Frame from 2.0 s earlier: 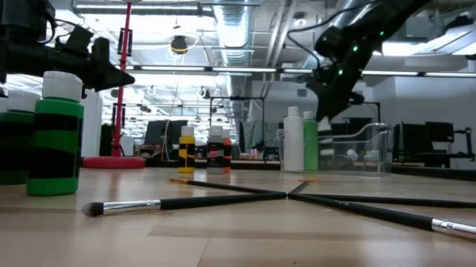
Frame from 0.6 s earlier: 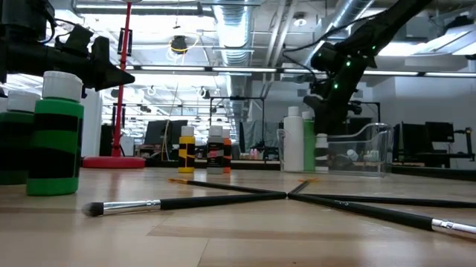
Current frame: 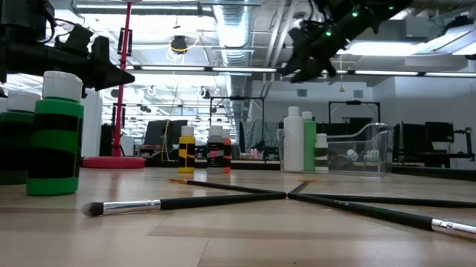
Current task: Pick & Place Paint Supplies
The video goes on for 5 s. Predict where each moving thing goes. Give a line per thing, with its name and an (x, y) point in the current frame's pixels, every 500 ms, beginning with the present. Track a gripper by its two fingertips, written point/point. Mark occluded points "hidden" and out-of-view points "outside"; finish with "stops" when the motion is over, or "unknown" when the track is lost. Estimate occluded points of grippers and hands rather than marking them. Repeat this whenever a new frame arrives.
orange paint bottle: (225, 151) (225, 151) (225, 151) (225, 151) (225, 151) (225, 151) (225, 151) (225, 151) (226, 151) (252, 134) (295, 104)
robot's right gripper: (280, 76)/(289, 82) (235, 94)/(245, 98) (220, 114)/(229, 115) (219, 126)/(228, 127) (218, 126)/(227, 128) (220, 131)/(229, 132) (218, 130)/(227, 131) (218, 134)/(227, 135) (221, 135)/(226, 135) (229, 114)/(233, 115) (286, 58)/(290, 60)

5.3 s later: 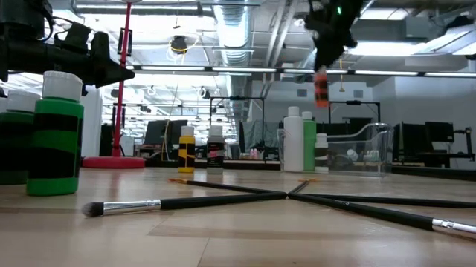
orange paint bottle: (321, 86) (317, 122) (313, 151) stops
gray paint bottle: (215, 150) (215, 150) (215, 150) (215, 150) (215, 150) (215, 150) (215, 150) (216, 150) (216, 150) (239, 130) (268, 106)
robot's right gripper: (316, 74)/(321, 75) (315, 128)/(320, 128) (304, 135)/(310, 135) (302, 134)/(309, 134) (300, 111)/(308, 112) (250, 83)/(260, 89) (211, 117)/(222, 119) (209, 129)/(220, 131) (212, 132)/(222, 134) (215, 133)/(220, 133) (226, 120)/(230, 121)

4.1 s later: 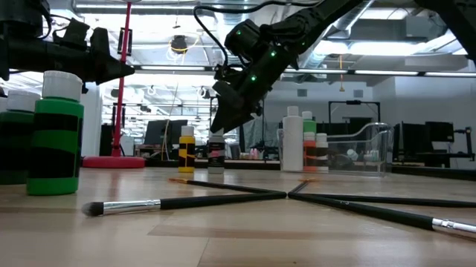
gray paint bottle: (216, 150) (245, 125) (273, 101) (298, 88) (310, 121) (313, 143) (308, 151) stops
robot's right gripper: (211, 132)/(221, 133) (215, 133)/(220, 133) (236, 109)/(240, 110) (298, 67)/(302, 68) (319, 109)/(324, 110) (307, 132)/(312, 133) (302, 139)/(309, 140) (303, 118)/(312, 120) (256, 69)/(264, 75) (196, 106)/(208, 111) (178, 129)/(191, 132)

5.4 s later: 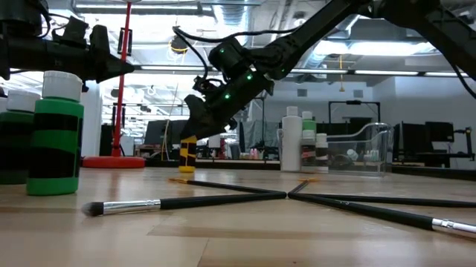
yellow paint bottle: (188, 150) (190, 150) (210, 117) (284, 91) (328, 112) (336, 134) (335, 144) (335, 151) stops
robot's right gripper: (180, 137)/(192, 139) (183, 136)/(189, 137) (202, 103)/(207, 105) (286, 69)/(290, 71) (327, 105)/(333, 106) (329, 122)/(335, 122) (329, 138)/(336, 138) (326, 142)/(335, 142) (323, 128)/(336, 129) (287, 70)/(295, 79) (223, 47)/(228, 58)

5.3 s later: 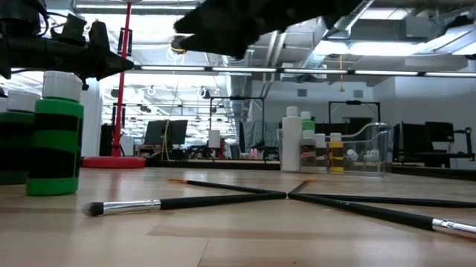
bright green paint bottle with black tape: (57, 134) (57, 134) (57, 134) (57, 134) (57, 134) (57, 134) (57, 134) (94, 119) (243, 56) (335, 87) (335, 113)
robot's right gripper: (174, 28)/(180, 45) outside/(89, 22) (33, 52)/(60, 73) (37, 56)/(62, 77) (40, 58)/(65, 78) (36, 83)/(62, 99) (43, 79)/(59, 89) (67, 60)/(77, 69) (242, 21)/(242, 27) (333, 76)/(337, 77) (337, 107)/(344, 107)

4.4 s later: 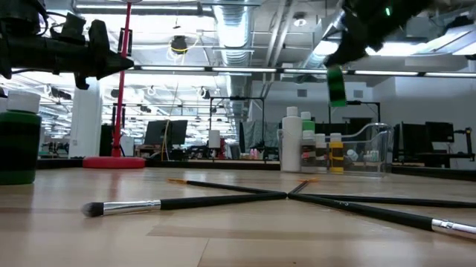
bright green paint bottle with black tape: (335, 82) (335, 108) (334, 133) (327, 148) (326, 152) stops
robot's right gripper: (326, 66)/(330, 67) (339, 104)/(345, 104) (326, 119)/(333, 120) (319, 136)/(327, 136) (316, 136)/(327, 136) (304, 94)/(316, 97) (237, 35)/(246, 45) (136, 26)/(152, 42) (55, 44)/(81, 62) (15, 51)/(48, 71) (2, 79)/(38, 95)

